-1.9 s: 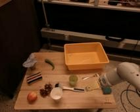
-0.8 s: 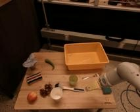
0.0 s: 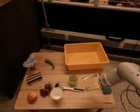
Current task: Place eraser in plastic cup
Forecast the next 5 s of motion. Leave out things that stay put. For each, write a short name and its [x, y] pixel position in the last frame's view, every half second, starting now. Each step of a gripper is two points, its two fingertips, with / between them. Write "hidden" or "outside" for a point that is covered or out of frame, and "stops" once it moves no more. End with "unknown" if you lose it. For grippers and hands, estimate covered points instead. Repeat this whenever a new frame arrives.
robot's right gripper: [98, 86]/[87, 90] [93, 80]/[84, 87] [76, 70]/[69, 82] [67, 68]/[62, 83] [67, 67]/[63, 82] [60, 58]/[60, 74] [54, 56]/[57, 72] [51, 57]/[55, 73] [38, 61]/[44, 75] [34, 68]/[41, 80] [33, 71]/[40, 82]

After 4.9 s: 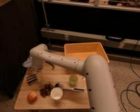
striped eraser: [34, 78] [34, 78] [35, 79] [36, 74] [43, 68] [52, 64] [58, 62] [64, 61] [70, 61] [74, 62] [75, 64]
robot's right gripper: [33, 71]/[40, 82] [32, 73]/[38, 83] [33, 77]/[36, 83] [34, 78]/[34, 78] [43, 68]/[43, 68] [51, 66]/[51, 66] [58, 64]/[58, 65] [63, 63]/[64, 63] [70, 61]/[70, 62] [74, 64]/[74, 65] [75, 65]/[75, 66]

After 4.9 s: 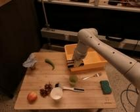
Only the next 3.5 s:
striped eraser: [75, 64] [75, 66] [75, 69] [76, 75] [75, 75] [75, 76] [74, 77] [75, 77]
robot's right gripper: [75, 65]/[75, 66] [75, 65]/[75, 66] [74, 72]/[74, 73] [76, 75]/[76, 76] [75, 76]/[75, 77] [74, 77]/[75, 78] [73, 76]/[74, 79] [72, 73]/[77, 84]

